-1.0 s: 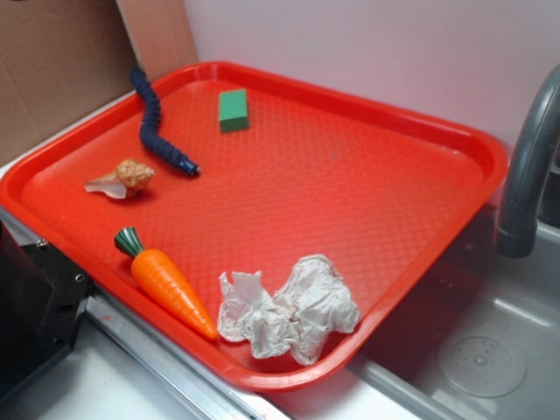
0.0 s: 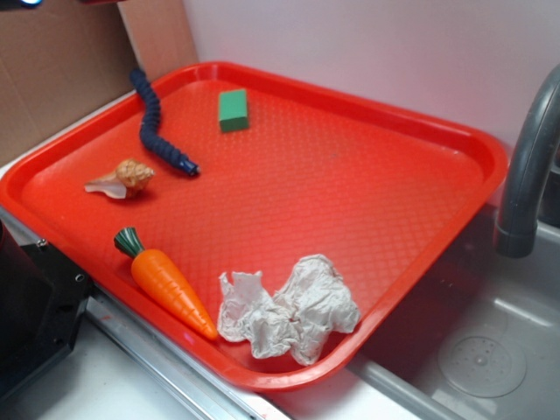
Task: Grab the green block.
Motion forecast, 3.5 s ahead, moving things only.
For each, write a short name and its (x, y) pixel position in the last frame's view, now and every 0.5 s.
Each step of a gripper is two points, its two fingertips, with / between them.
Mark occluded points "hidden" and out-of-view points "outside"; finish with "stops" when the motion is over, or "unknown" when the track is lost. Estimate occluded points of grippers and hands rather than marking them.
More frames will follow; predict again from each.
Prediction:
green block: (233, 110) (233, 110) (233, 110) (234, 110) (240, 108) (243, 105) (235, 99) (212, 76)
robot's right gripper: (43, 14)/(115, 6) (123, 44)/(194, 28) (172, 82)/(236, 69) (203, 109)/(261, 98) (214, 124)/(268, 114) (225, 122)/(264, 114) (220, 111)/(263, 110) (201, 82)/(239, 91)

